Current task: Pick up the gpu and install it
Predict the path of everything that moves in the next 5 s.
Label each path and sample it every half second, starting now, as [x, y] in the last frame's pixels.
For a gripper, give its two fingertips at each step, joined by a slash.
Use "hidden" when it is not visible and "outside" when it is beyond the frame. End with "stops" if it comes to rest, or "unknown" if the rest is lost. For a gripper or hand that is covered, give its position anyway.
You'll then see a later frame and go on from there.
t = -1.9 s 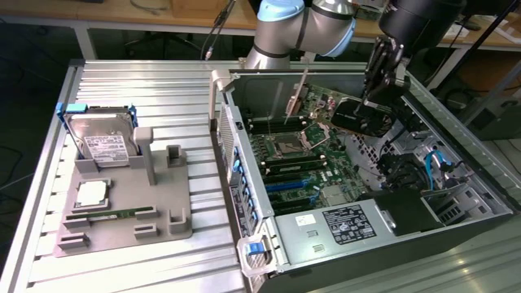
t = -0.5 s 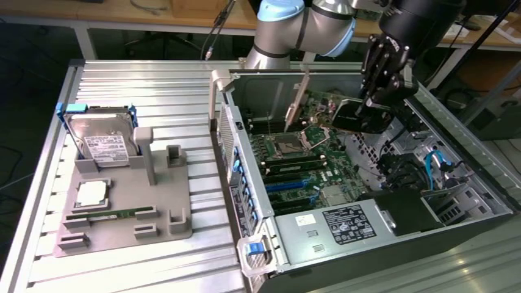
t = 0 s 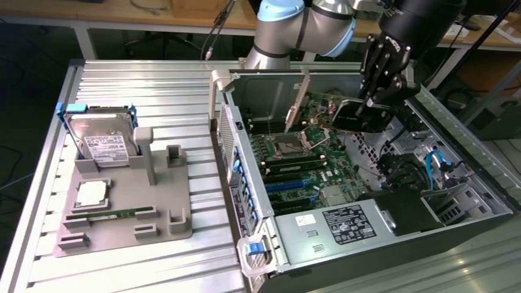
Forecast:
graphics card: [343, 112] [342, 113] [342, 114] [341, 115] [341, 116] [340, 117] [340, 118] [339, 119] [339, 119] [338, 120] [337, 122]
gripper: [360, 106]/[363, 113] [360, 106]/[364, 113] [359, 106]/[364, 113] [359, 106]/[364, 113] [359, 106]/[364, 113] [359, 106]/[364, 114] [357, 109]/[362, 116] [356, 111]/[361, 118] [356, 111]/[361, 118] [355, 112]/[360, 120] [354, 115]/[358, 122]

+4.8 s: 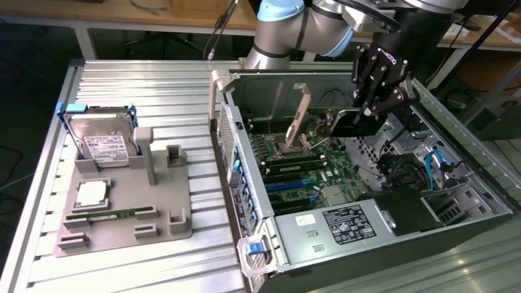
graphics card: [338, 121] [337, 124] [336, 127] [334, 130] [334, 132] [333, 133] [333, 133] [331, 137] [329, 141] [326, 145] [322, 148]
gripper: [355, 114]/[359, 121] [352, 118]/[357, 125] [350, 122]/[355, 129] [349, 123]/[354, 130] [349, 123]/[354, 130] [349, 123]/[353, 130] [348, 125]/[353, 132] [346, 129]/[350, 136] [344, 132]/[348, 139] [341, 136]/[345, 143] [336, 140]/[340, 148]

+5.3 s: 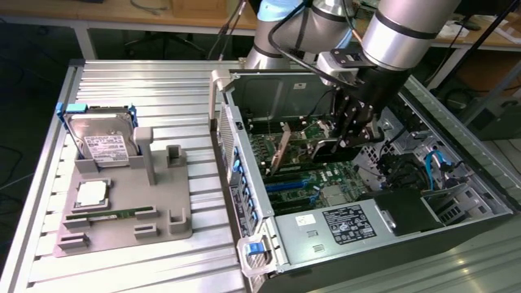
graphics card: [320, 151] [316, 155] [312, 157] [309, 161] [306, 164] [303, 166] [300, 168] [299, 168] [298, 169] stops
gripper: [334, 143]/[337, 150] [330, 146]/[334, 153] [327, 150]/[330, 157] [323, 153]/[326, 160] [318, 157]/[322, 164] [314, 159]/[318, 167] [312, 161]/[315, 168] [312, 161]/[315, 168] [311, 162]/[314, 169] [309, 162]/[312, 170] [306, 163]/[309, 170]

